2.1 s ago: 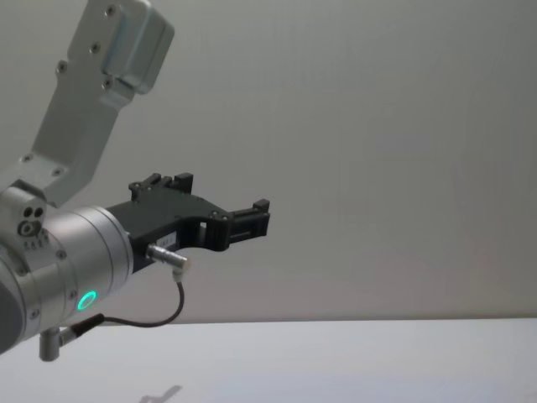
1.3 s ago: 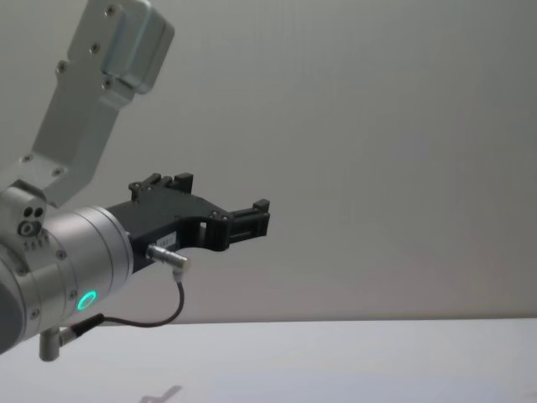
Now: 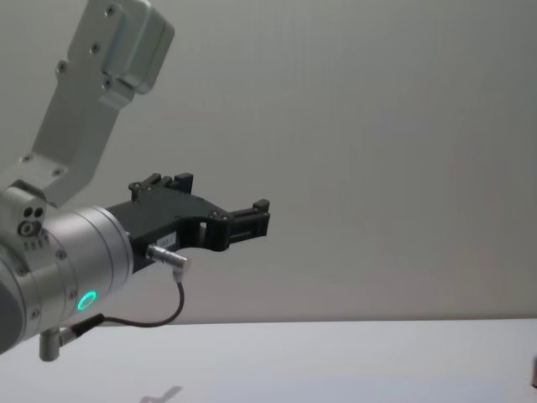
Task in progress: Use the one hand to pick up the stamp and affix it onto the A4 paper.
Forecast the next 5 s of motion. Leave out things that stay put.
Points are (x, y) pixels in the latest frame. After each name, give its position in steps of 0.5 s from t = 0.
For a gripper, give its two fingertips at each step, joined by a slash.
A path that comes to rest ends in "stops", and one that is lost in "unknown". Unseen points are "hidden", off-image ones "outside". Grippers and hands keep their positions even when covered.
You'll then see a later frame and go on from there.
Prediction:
wooden block stamp: (535, 374) (494, 353) (466, 380) (455, 400) hidden hidden hidden hidden (473, 386) (502, 367) (530, 348)
right gripper: outside (479, 352)/(501, 344) (455, 381)/(478, 378) (446, 401)/(470, 401) outside outside outside outside (459, 391)/(480, 382) (497, 372)/(509, 364) (535, 353)/(535, 345)

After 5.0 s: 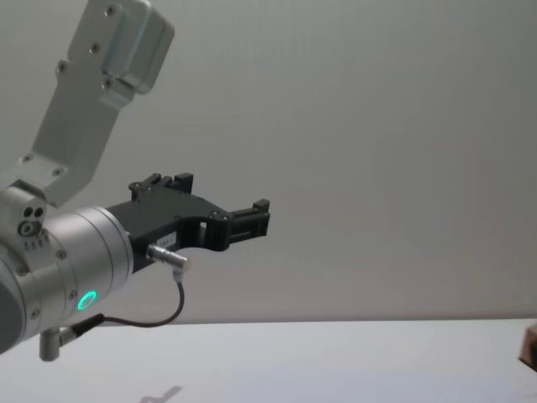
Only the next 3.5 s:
right gripper: (535, 353)/(535, 345) outside outside outside outside outside outside (534, 395)/(535, 374)

